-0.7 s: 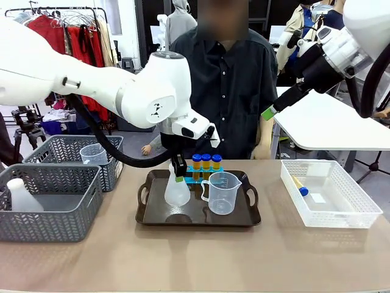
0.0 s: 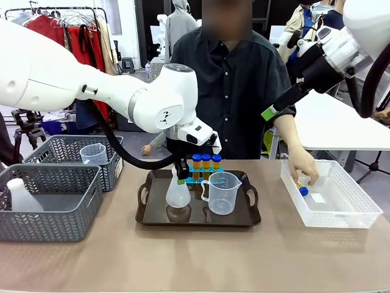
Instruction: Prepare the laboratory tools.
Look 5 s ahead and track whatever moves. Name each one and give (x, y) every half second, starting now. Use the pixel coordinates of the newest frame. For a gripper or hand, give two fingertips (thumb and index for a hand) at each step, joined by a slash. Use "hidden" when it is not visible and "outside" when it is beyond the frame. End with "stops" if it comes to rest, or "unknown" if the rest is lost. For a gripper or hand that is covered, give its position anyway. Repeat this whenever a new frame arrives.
blue-capped test tube with yellow liquid: (299, 186) (301, 169) (275, 138) (219, 88) (211, 46) (211, 12) (210, 6) (208, 6) (201, 28) (193, 81) (187, 146)
hand on the right: (297, 181)/(310, 184) (299, 172)/(310, 173) (272, 142)/(281, 139) (215, 84)/(220, 75) (205, 42)/(210, 25) (214, 7)/(204, 1) (216, 4)/(208, 0) (216, 4)/(208, 0) (207, 24)/(199, 19) (198, 73)/(191, 71) (191, 136)/(184, 135)
robot's left gripper: (182, 183)/(180, 175) (183, 185)/(181, 177) (183, 187)/(179, 172) (182, 184)/(177, 167) (181, 177)/(176, 160) (182, 180)/(177, 163) (182, 180)/(177, 162) (173, 159)/(169, 144) (154, 131)/(155, 121) (144, 115)/(142, 108) (140, 109)/(137, 100)

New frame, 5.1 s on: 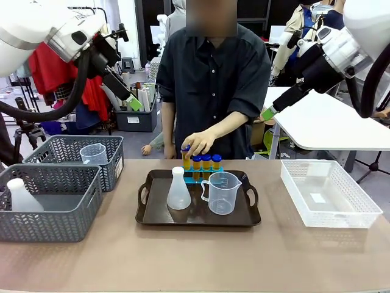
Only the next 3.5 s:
blue-capped test tube with yellow liquid: (186, 159) (187, 166) stops
hand on the left: (175, 156)/(172, 163) (181, 156)/(177, 163) (182, 158)/(178, 165) (181, 158)/(178, 164) (177, 150)/(175, 155) outside outside outside
hand on the right: (190, 148)/(182, 148) (202, 136)/(192, 138) (245, 152)/(246, 158) (250, 156)/(252, 162) outside outside outside outside

